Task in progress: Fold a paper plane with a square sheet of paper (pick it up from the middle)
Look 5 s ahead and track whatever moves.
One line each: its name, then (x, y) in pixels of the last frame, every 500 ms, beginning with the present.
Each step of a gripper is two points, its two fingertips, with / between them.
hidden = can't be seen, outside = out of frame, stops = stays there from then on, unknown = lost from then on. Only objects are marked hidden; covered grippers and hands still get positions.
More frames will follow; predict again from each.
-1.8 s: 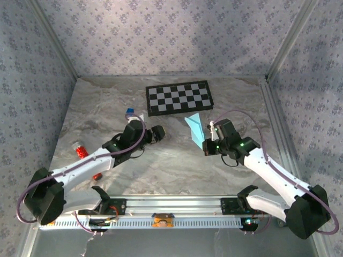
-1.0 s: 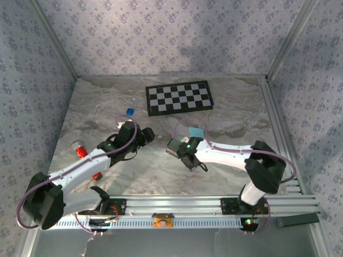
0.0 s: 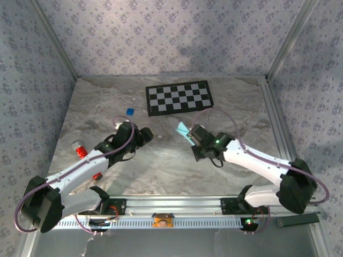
light blue folded paper: (189, 138) (203, 137) (184, 147) (180, 149) (180, 149) (182, 150) (184, 151) (185, 152) stops
robot's left gripper: (139, 140)/(150, 133) (139, 141)/(150, 134) (136, 141)/(147, 134) (141, 142)/(150, 136) (150, 144)/(157, 140) (160, 142)/(164, 139) (172, 140)/(176, 138) (178, 144)/(181, 143) (178, 147)/(180, 146) stops
robot's right gripper: (200, 150)/(200, 150) (211, 149)/(211, 149) (185, 164)/(187, 161) (185, 156)/(187, 156) (182, 159)/(183, 159) (180, 159)/(181, 160) (190, 146)/(193, 148) (197, 150)/(199, 152) (197, 150)/(201, 154) (194, 152)/(199, 155) (192, 152)/(195, 155)

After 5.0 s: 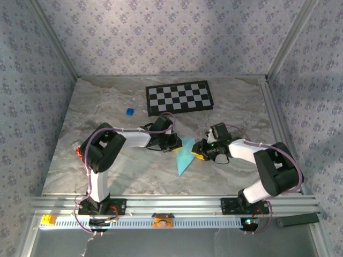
light blue folded paper: (185, 154) (185, 154) (185, 154) (185, 154) (185, 154) (188, 150) (190, 147) stops
robot's left gripper: (180, 148)/(182, 147) (180, 148)/(182, 147) (180, 148)/(182, 147) (180, 148)/(182, 147) (180, 148)/(182, 147) (174, 142)/(180, 140) (180, 152)/(187, 154) (184, 155)/(190, 159) (183, 155)/(187, 158) stops
robot's right gripper: (192, 152)/(195, 155) (189, 149)/(193, 151) (189, 148)/(192, 151) (190, 147)/(192, 149) (190, 148)/(191, 149) (193, 145)/(193, 145) (196, 143)/(196, 144) stops

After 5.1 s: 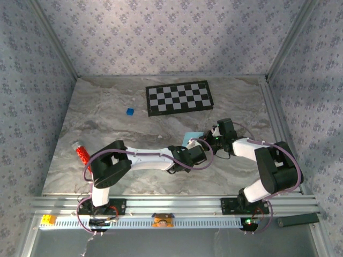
robot's left gripper: (184, 157)/(186, 159) (185, 157)/(186, 158) (185, 159)/(185, 159) (183, 158)/(183, 158) (185, 157)/(185, 157) (192, 158)/(192, 158) (192, 158)/(192, 158) (191, 160)/(191, 160) (189, 160)/(190, 161) (187, 158)/(191, 161) (186, 159)/(187, 160)
robot's right gripper: (196, 143)/(196, 143) (196, 143)/(196, 143) (197, 142)/(199, 144) (205, 137)/(209, 142) (206, 138)/(210, 142) (205, 138)/(208, 140) (201, 139)/(206, 144) (200, 142)/(204, 146) (199, 145)/(201, 147) (198, 144)/(198, 144) (198, 143)/(198, 143)

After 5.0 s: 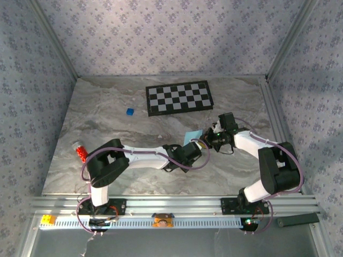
light blue folded paper: (192, 146) (192, 146) (192, 146) (195, 147) (197, 146) (197, 145) (199, 145) stops
robot's left gripper: (186, 159)/(188, 160) (185, 158)/(188, 160) (187, 157)/(187, 158) (188, 160)/(188, 160) (190, 158)/(190, 158) (194, 156)/(194, 156) (195, 156)/(195, 156) (198, 154)/(198, 154) stops
robot's right gripper: (198, 143)/(198, 143) (198, 143)/(198, 143) (198, 143)/(198, 143) (202, 140)/(206, 145) (208, 140)/(212, 145) (205, 140)/(208, 144) (203, 141)/(206, 144) (201, 143)/(203, 145) (200, 144)/(201, 144) (199, 143)/(200, 144) (200, 141)/(200, 142)

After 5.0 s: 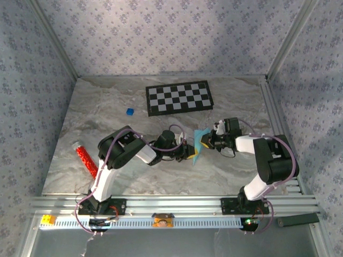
robot's left gripper: (197, 153)/(197, 153) (197, 153)/(197, 153) (197, 153)/(197, 153) (197, 154)/(198, 153) (196, 156)/(197, 155) (196, 157)/(196, 157) (196, 159)/(197, 159) (196, 161)/(197, 161) (195, 159)/(197, 158) stops

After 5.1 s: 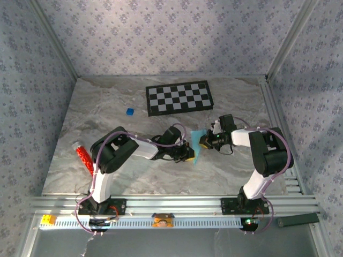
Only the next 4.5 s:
robot's left gripper: (195, 158)/(195, 158) (195, 158)/(196, 158) (195, 160)/(196, 159) (195, 162)/(195, 162) (195, 163)/(195, 163) (193, 165)/(196, 164) (193, 157)/(194, 157) (199, 152)/(200, 152) (198, 155)/(198, 155) (197, 157)/(197, 157)

